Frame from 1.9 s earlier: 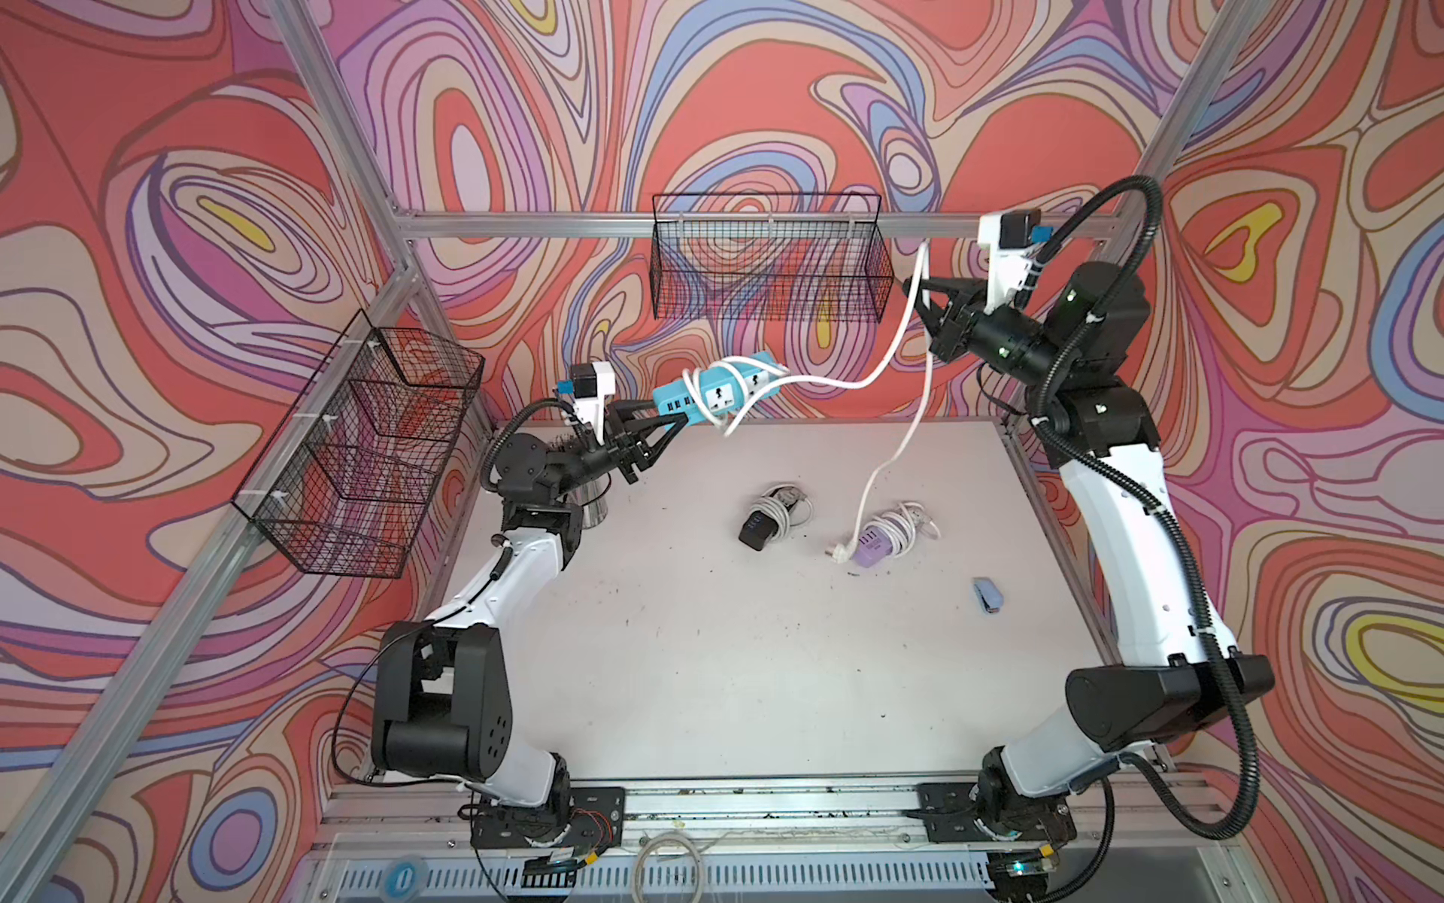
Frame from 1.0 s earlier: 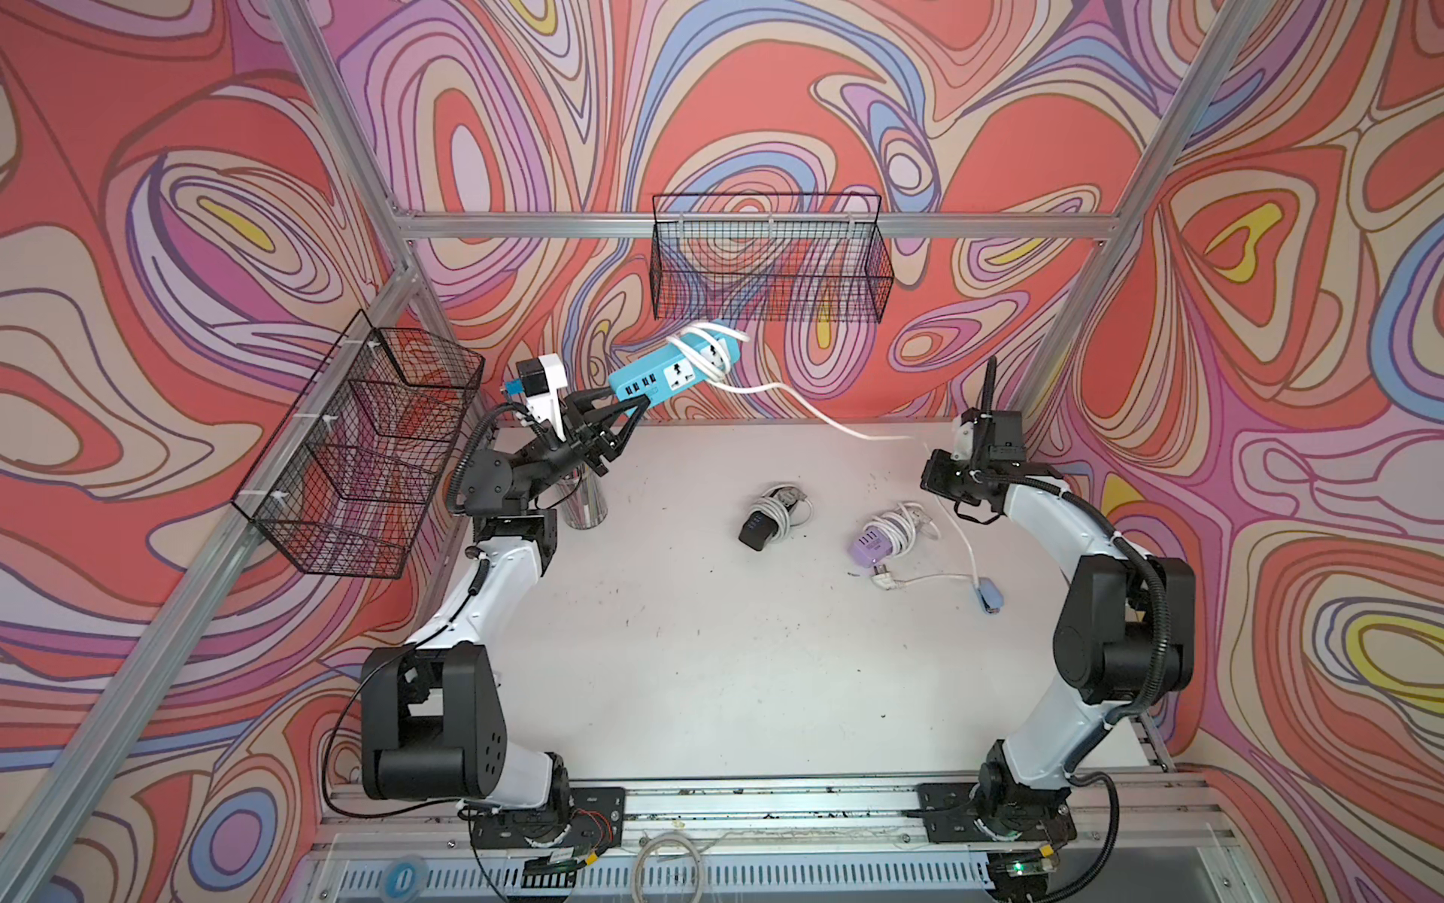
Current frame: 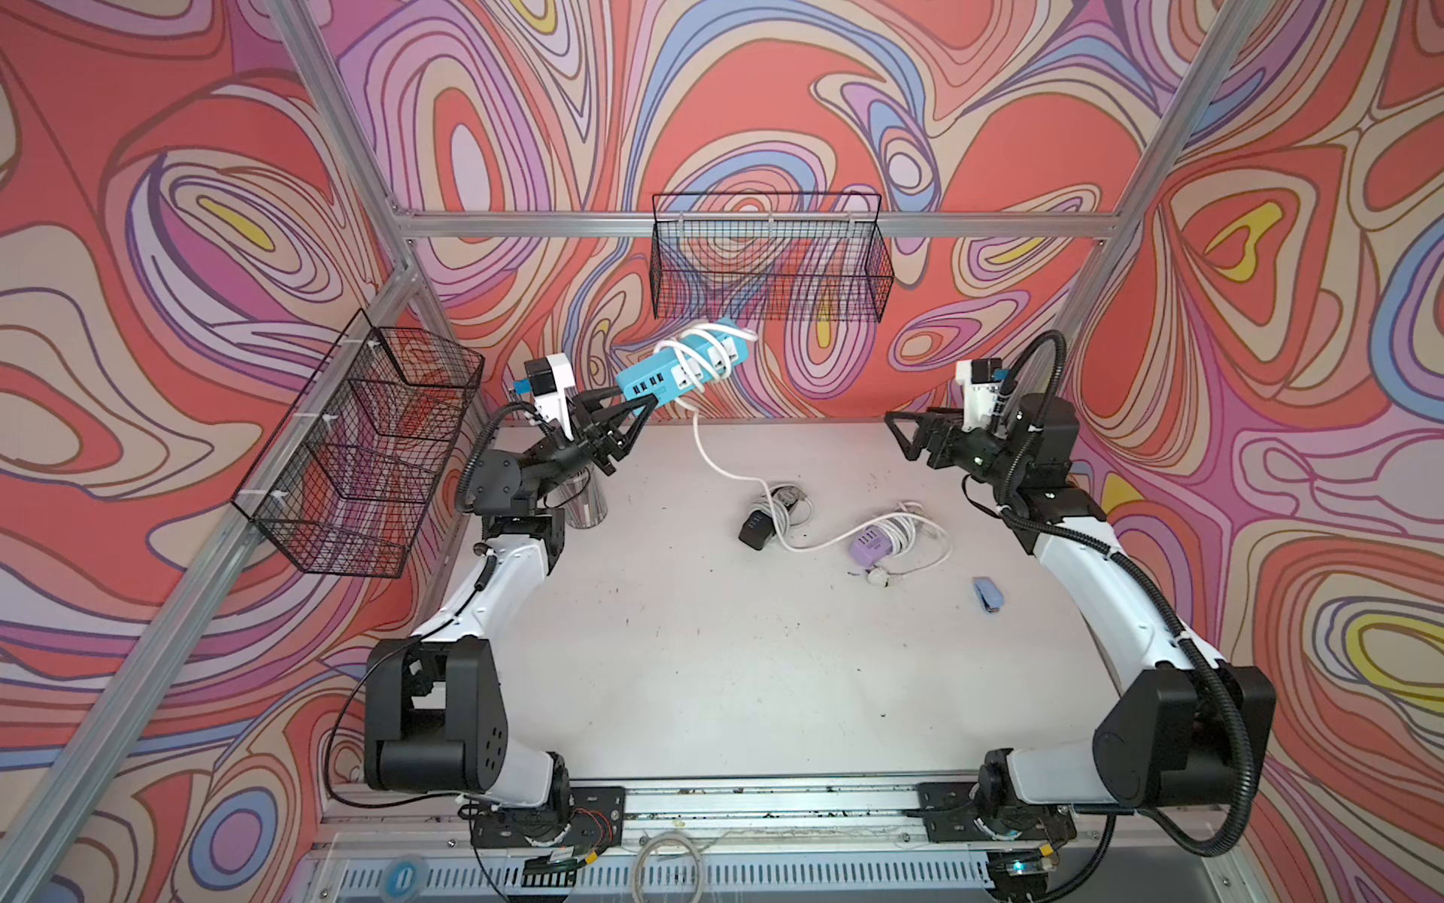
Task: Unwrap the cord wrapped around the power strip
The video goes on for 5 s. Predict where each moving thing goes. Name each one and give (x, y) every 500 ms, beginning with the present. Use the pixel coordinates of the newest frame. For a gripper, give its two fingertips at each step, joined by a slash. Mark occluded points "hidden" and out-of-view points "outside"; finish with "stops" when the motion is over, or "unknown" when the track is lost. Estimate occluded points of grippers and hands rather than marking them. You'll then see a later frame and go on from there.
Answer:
blue power strip: (684, 368) (693, 371) (702, 375) (702, 375) (702, 375) (706, 375) (711, 375) (704, 371) (692, 365) (695, 365) (721, 374)
white cord of blue strip: (749, 463) (751, 459) (754, 456) (758, 451) (758, 451) (781, 445) (799, 438) (816, 438) (819, 453) (810, 463) (812, 477)
robot's left gripper: (646, 386)/(654, 398) (662, 391)/(669, 403) (666, 392)/(673, 404) (668, 392)/(675, 404) (665, 391)/(672, 403) (669, 393)/(675, 404) (676, 390)/(681, 402) (669, 387)/(675, 399) (658, 381)/(664, 393) (657, 381)/(664, 393) (677, 387)/(683, 399)
robot's right gripper: (885, 417)/(924, 413) (726, 452)/(751, 409) (682, 454)/(717, 411) (691, 396)/(707, 381) (698, 403)/(698, 403) (749, 365)/(750, 365) (793, 306)/(794, 305) (824, 321)/(824, 320) (810, 422)/(811, 421) (793, 476)/(794, 476) (768, 449)/(768, 449)

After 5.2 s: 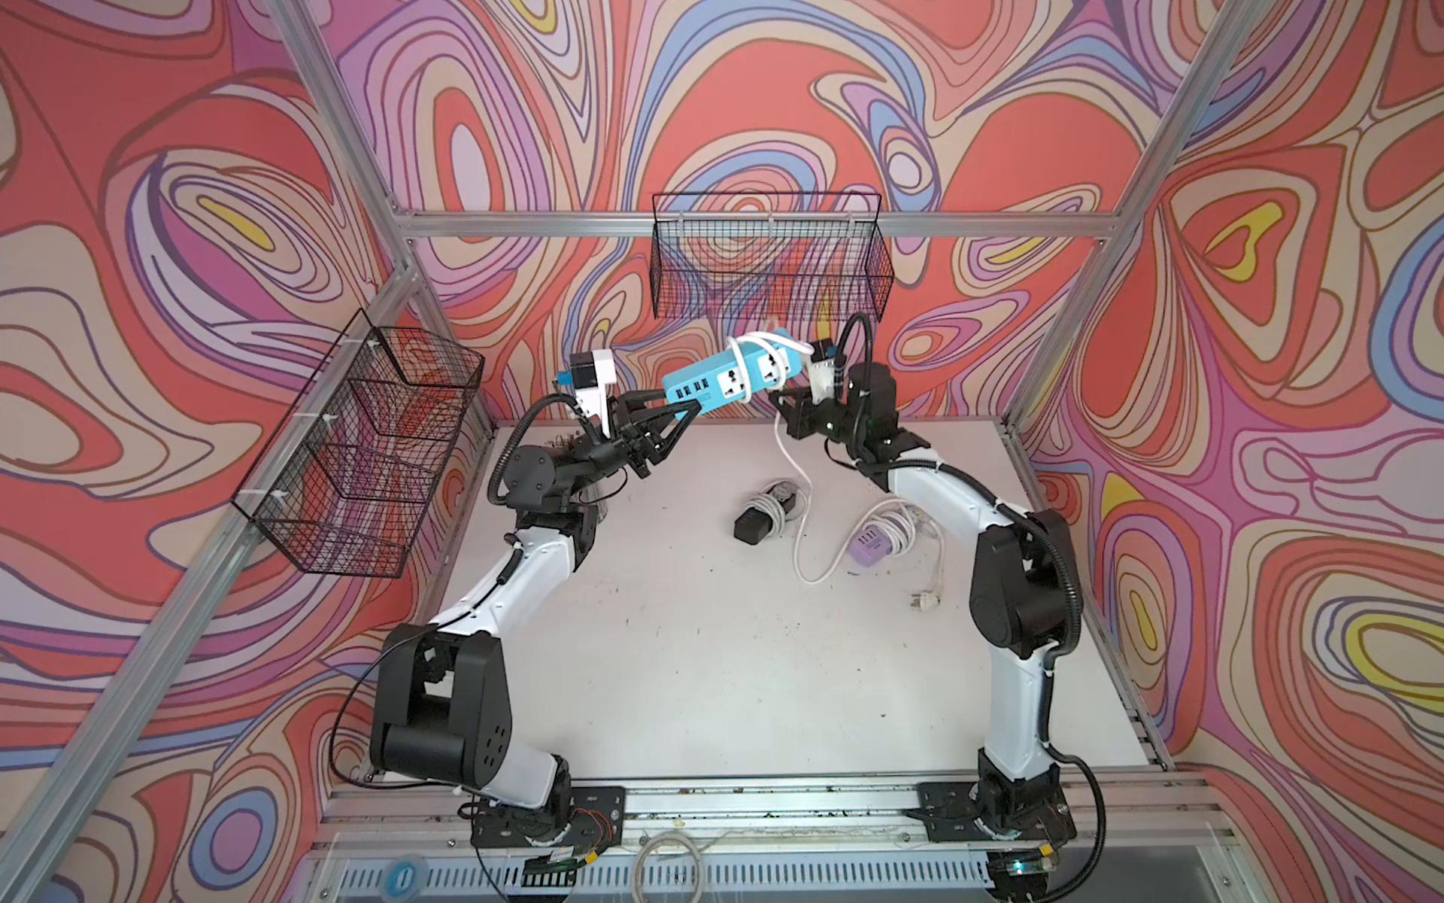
blue power strip: (731, 377) (736, 379) (704, 368) (690, 362) (675, 356) (661, 350) (676, 356) (691, 362) (706, 368) (728, 377) (749, 386)
white cord of blue strip: (812, 483) (833, 413) (907, 395) (884, 418) (860, 440) (837, 463) (827, 471) (818, 479) (808, 488) (818, 475) (828, 463)
robot's left gripper: (692, 392)/(697, 404) (698, 395)/(703, 406) (672, 385)/(679, 395) (645, 377)/(653, 387) (636, 374)/(644, 385) (625, 374)/(634, 384) (626, 374)/(635, 384) (661, 383)/(668, 393) (674, 387)/(680, 398) (682, 389)/(688, 400) (714, 403)/(719, 414)
robot's right gripper: (771, 396)/(772, 396) (817, 270)/(818, 270) (910, 292)/(911, 292) (882, 426)/(883, 426) (860, 481)/(862, 481) (852, 504)/(853, 504) (835, 477)/(874, 471) (754, 441)/(781, 406) (720, 418)/(729, 405) (732, 388)/(733, 388) (794, 308)/(795, 307)

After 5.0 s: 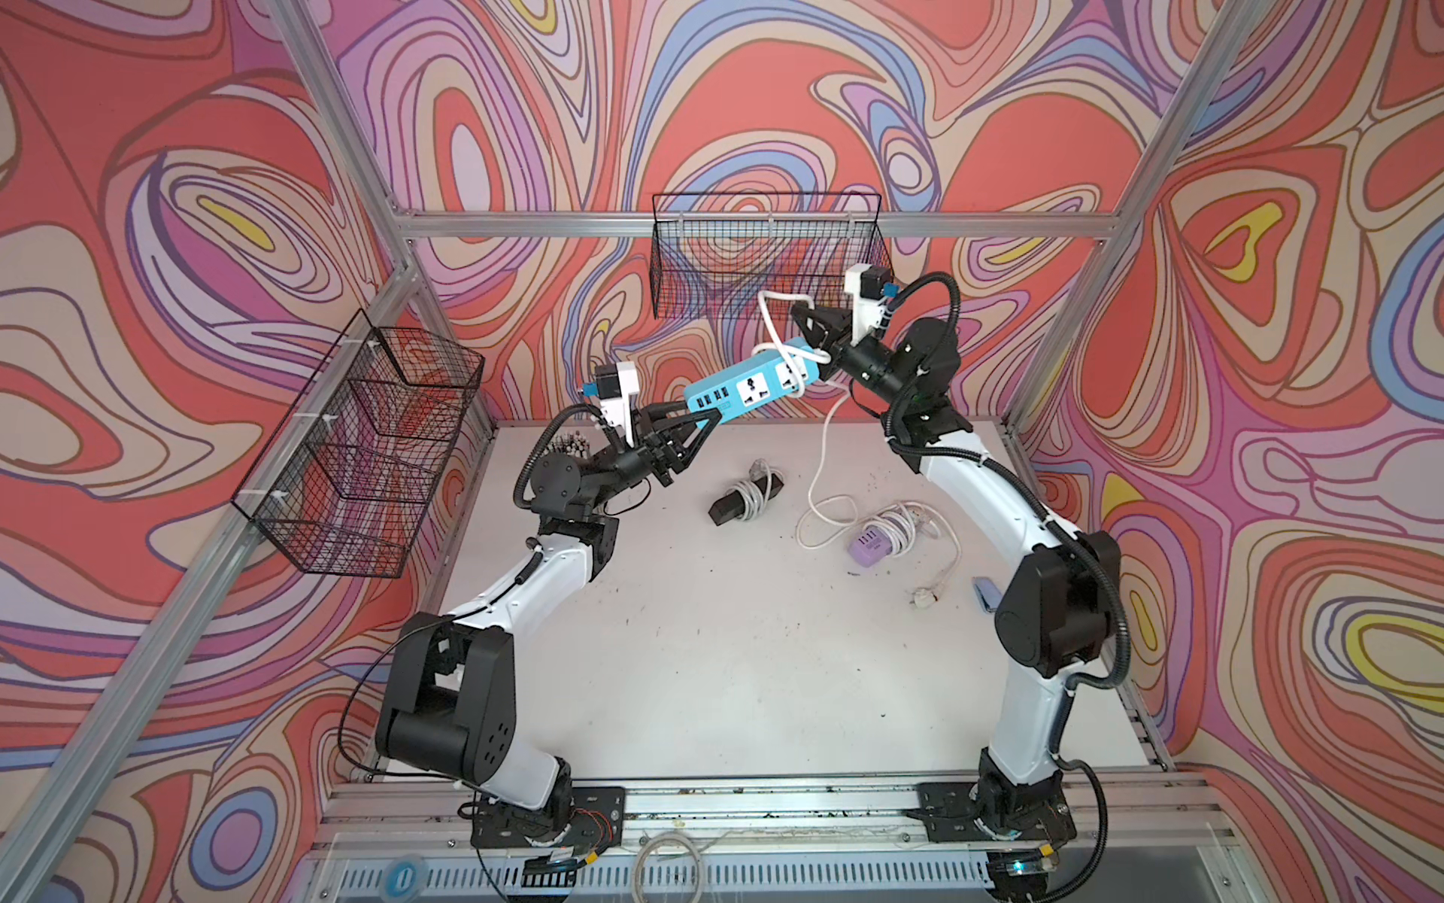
blue power strip: (749, 386) (742, 384) (704, 361) (720, 367) (762, 389) (791, 407) (714, 371) (597, 321) (584, 323) (609, 327) (632, 330)
white cord of blue strip: (828, 463) (855, 440) (819, 476) (806, 496) (829, 462) (866, 412) (897, 423) (861, 453) (787, 492) (772, 519) (772, 519)
robot's left gripper: (714, 403)/(719, 414) (706, 400)/(712, 411) (672, 384)/(679, 394) (676, 386)/(683, 396) (727, 405)/(731, 416) (762, 429)/(766, 438) (685, 392)/(692, 400) (565, 355)/(577, 363) (556, 356)/(567, 363) (581, 360)/(591, 367) (602, 363)/(612, 370)
robot's right gripper: (794, 308)/(795, 307) (868, 296)/(869, 295) (794, 446)/(795, 445) (749, 496)/(749, 496) (789, 368)/(789, 368) (853, 247)/(854, 247) (926, 290)/(927, 289) (861, 413)/(861, 413) (773, 512)/(774, 511) (716, 556)/(717, 556) (709, 558)/(720, 551)

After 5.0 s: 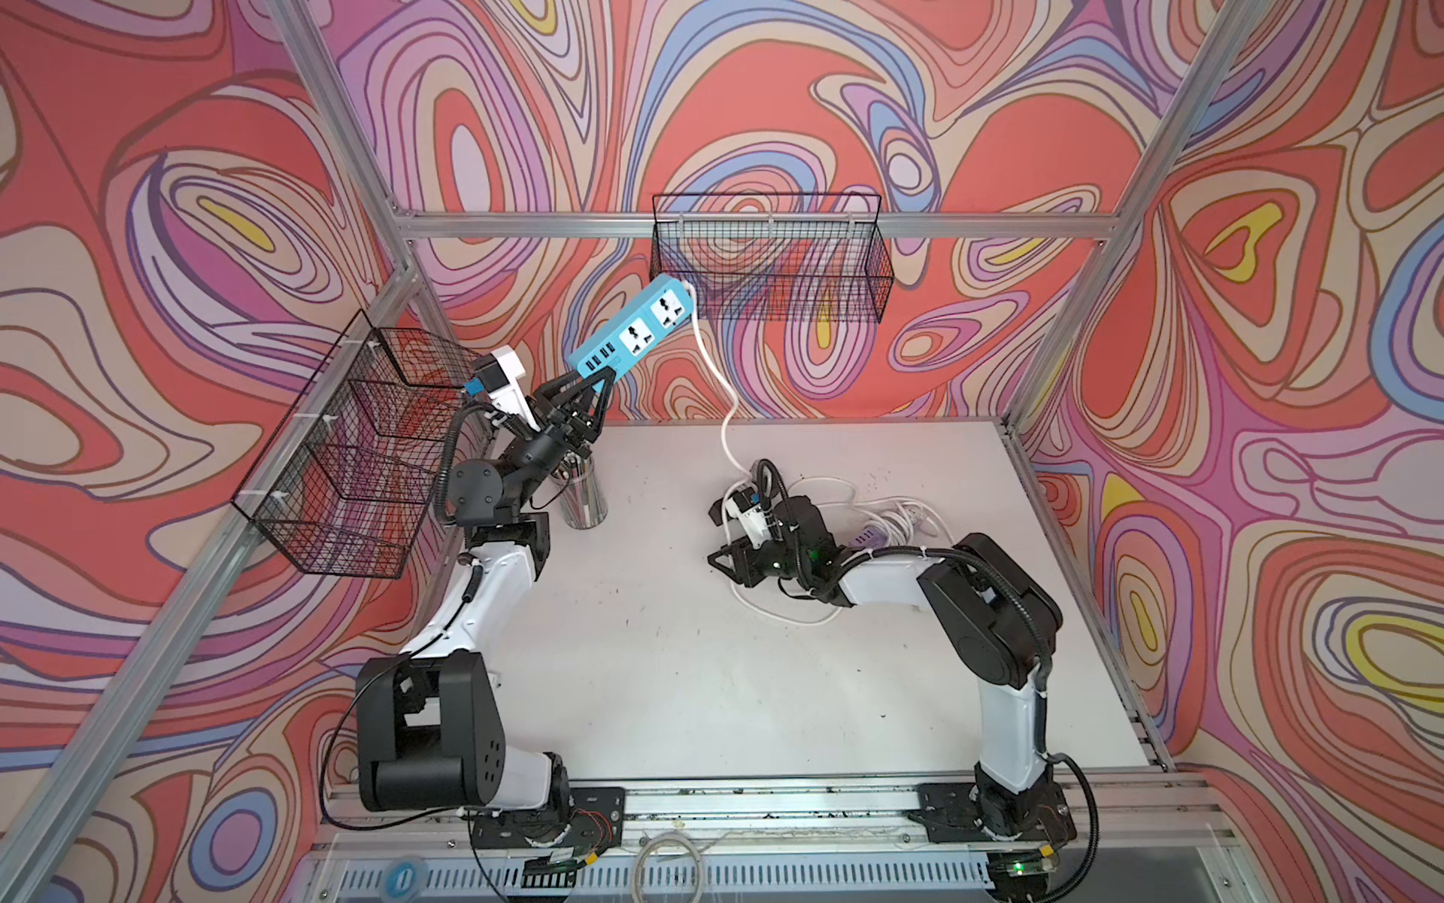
blue power strip: (632, 330) (632, 330) (639, 334) (655, 345) (720, 377) (746, 409) (752, 422) (753, 422) (788, 426) (872, 435) (957, 445)
white cord of blue strip: (772, 519) (786, 508) (796, 503) (802, 509) (821, 526) (829, 535) (830, 537) (830, 537) (836, 536) (850, 532) (864, 528)
robot's left gripper: (602, 363)/(612, 370) (603, 363)/(612, 370) (589, 361)/(599, 368) (602, 367)/(612, 373) (694, 391)/(704, 400) (716, 423)/(726, 433) (715, 429)/(725, 438) (714, 425)/(725, 435) (679, 399)/(717, 423) (637, 378)/(684, 397) (633, 377)/(681, 396)
robot's right gripper: (709, 558)/(720, 551) (740, 517)/(777, 489) (757, 565)/(789, 535) (763, 508)/(797, 464) (773, 450)/(813, 389) (752, 446)/(778, 386) (746, 456)/(761, 400) (746, 432)/(753, 405) (751, 440)/(760, 412) (857, 415)/(880, 399) (945, 452)/(971, 449)

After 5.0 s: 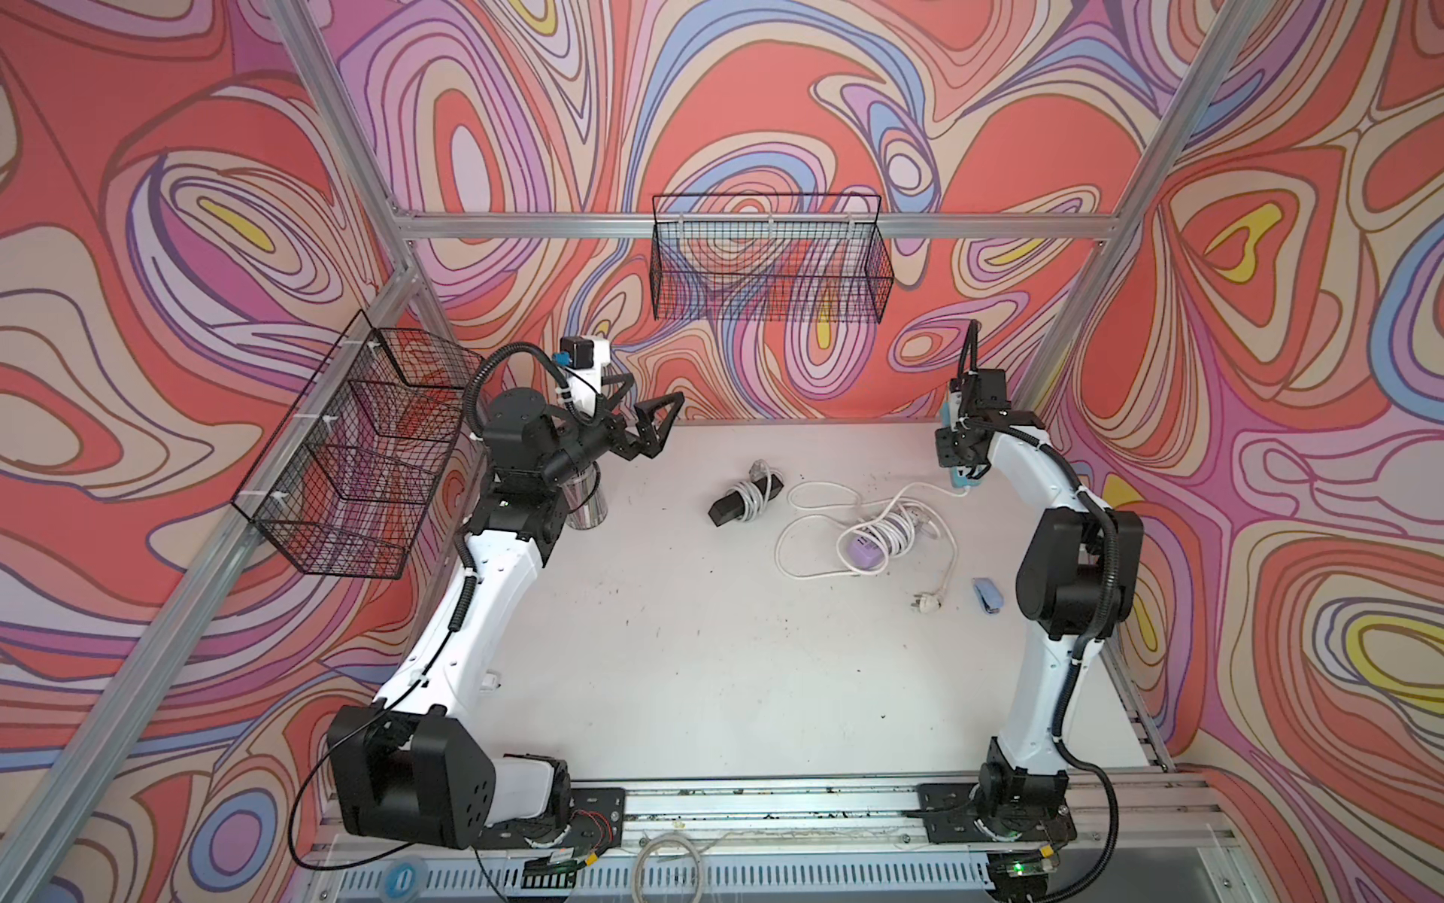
blue power strip: (957, 445) (955, 466) stops
robot's left gripper: (633, 377)/(681, 396) (630, 376)/(678, 394) (628, 374)/(675, 391) (626, 375)/(674, 392) (631, 382)/(675, 392) (647, 398)/(694, 402) (652, 429)/(702, 424) (660, 477)/(714, 472) (667, 507)/(721, 506) (667, 522)/(722, 520) (665, 523)/(719, 517)
robot's right gripper: (945, 452)/(971, 449) (946, 472)/(970, 471) (940, 481)/(964, 480) (934, 478)/(978, 478) (923, 412)/(974, 409) (836, 448)/(879, 440) (764, 476)/(799, 470) (748, 455)/(782, 451) (748, 448)/(782, 443) (744, 455)/(764, 453) (761, 489)/(766, 488)

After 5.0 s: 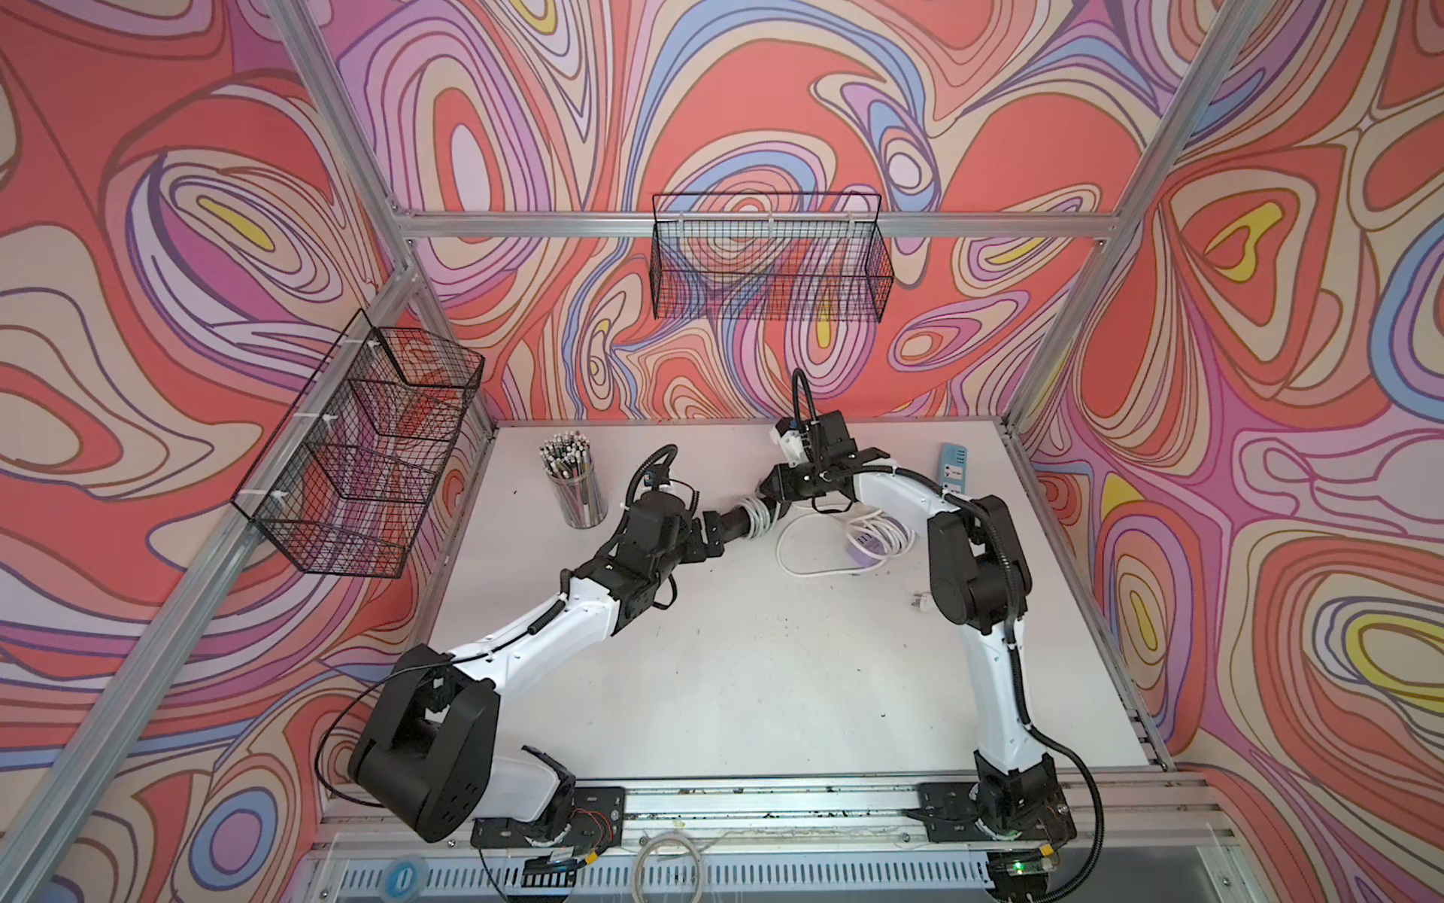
robot's left gripper: (665, 523)/(719, 517) (699, 560)/(741, 541) (720, 561)/(745, 530) (714, 563)/(728, 528) (714, 560)/(721, 523) (701, 531)/(709, 495) (689, 526)/(698, 490) stops
robot's right gripper: (761, 489)/(766, 488) (761, 494)/(771, 492) (769, 511)/(776, 509) (772, 529)/(779, 528) (773, 546)/(779, 544) (768, 513)/(800, 501) (778, 520)/(804, 510) (794, 501)/(822, 497) (786, 494)/(812, 503) (782, 488)/(802, 500) (779, 497)/(799, 508)

